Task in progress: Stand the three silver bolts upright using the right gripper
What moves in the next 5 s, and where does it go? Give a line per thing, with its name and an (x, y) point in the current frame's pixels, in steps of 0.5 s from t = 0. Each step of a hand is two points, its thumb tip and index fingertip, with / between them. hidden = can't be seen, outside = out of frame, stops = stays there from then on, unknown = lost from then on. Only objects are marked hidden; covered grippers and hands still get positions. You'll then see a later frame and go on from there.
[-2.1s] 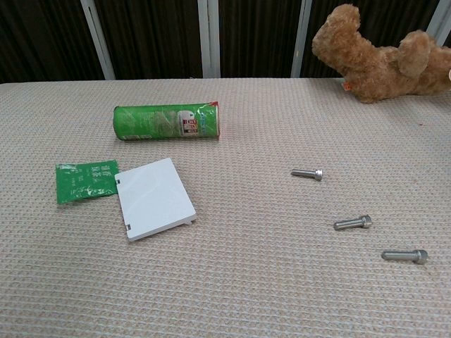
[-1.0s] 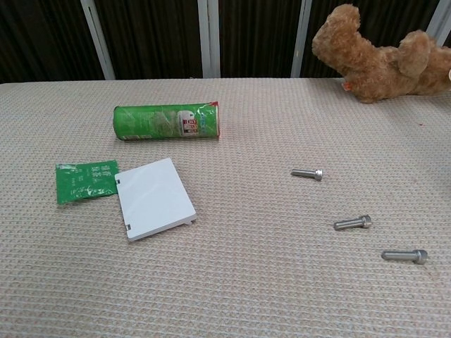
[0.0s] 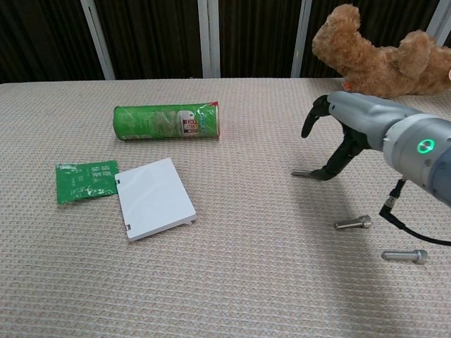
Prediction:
silver bolt: (308, 174) (308, 174) (308, 174) (308, 174) (308, 174) (309, 174) (308, 173) (303, 170) (295, 163) (290, 158) (289, 153)
right robot hand: (311, 174)/(304, 136) (288, 170)/(288, 142) (291, 176)/(292, 156) (290, 177)/(293, 163) (292, 176)/(296, 166) (295, 177)/(299, 170) (296, 176)/(299, 170) (290, 172)/(294, 165) (284, 163)/(288, 157) (284, 157)/(287, 151) (285, 151)/(288, 144)

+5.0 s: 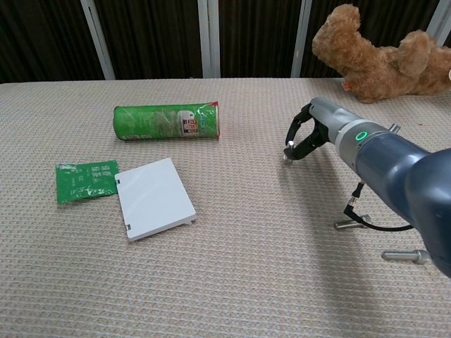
right robot hand: (285, 151)/(288, 144) (285, 155)/(288, 149) (287, 157)/(288, 150) (289, 157)/(288, 144) (310, 147)/(307, 109) (393, 147)/(375, 91) (385, 207)/(366, 167) (365, 228)/(353, 202) (354, 232)/(347, 214) (344, 233)/(340, 219) (340, 231)/(338, 221)

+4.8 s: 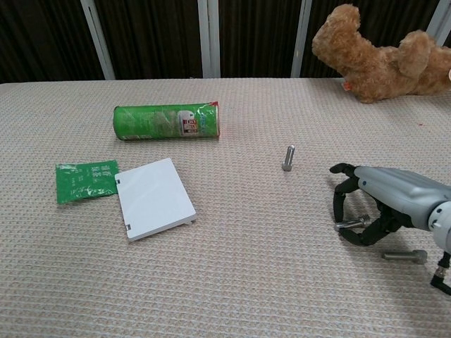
silver bolt: (354, 223) (354, 223) (351, 219) (342, 208) (336, 197) (338, 192) (342, 189) (346, 189) stops
right robot hand: (340, 231)/(339, 221) (339, 230)/(338, 221) (335, 223)/(335, 214) (330, 209)/(331, 200) (329, 194)/(330, 185) (332, 188)/(334, 179) (337, 184)/(339, 176) (344, 182)/(342, 175) (348, 186)/(345, 178) (369, 173)/(354, 135) (427, 181)/(405, 137)

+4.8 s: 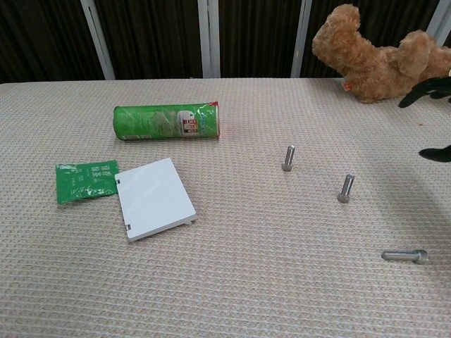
silver bolt: (406, 256) (406, 256) (406, 256) (406, 256) (406, 256) (406, 256) (406, 256) (407, 257) (407, 255) (401, 246) (396, 237)
right robot hand: (421, 153)/(401, 106) (436, 224)/(411, 183) (414, 257)/(395, 223) (391, 263)/(379, 237) (389, 265)/(382, 243) (392, 263)/(388, 245) (392, 260)/(391, 248) (391, 261)/(392, 251) (390, 258)/(392, 247) (389, 246)/(391, 235) (390, 236)/(392, 224)

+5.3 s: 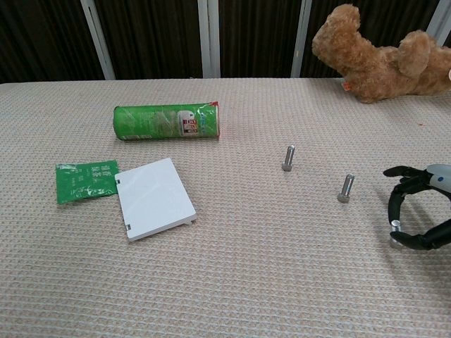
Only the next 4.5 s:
right robot hand: (391, 234)/(393, 223) (395, 230)/(397, 218) (394, 224)/(397, 214) (394, 225)/(397, 216) (396, 231)/(399, 222) (399, 233)/(400, 224) (402, 234)/(400, 225) (413, 228)/(401, 210) (440, 192)/(415, 157) outside

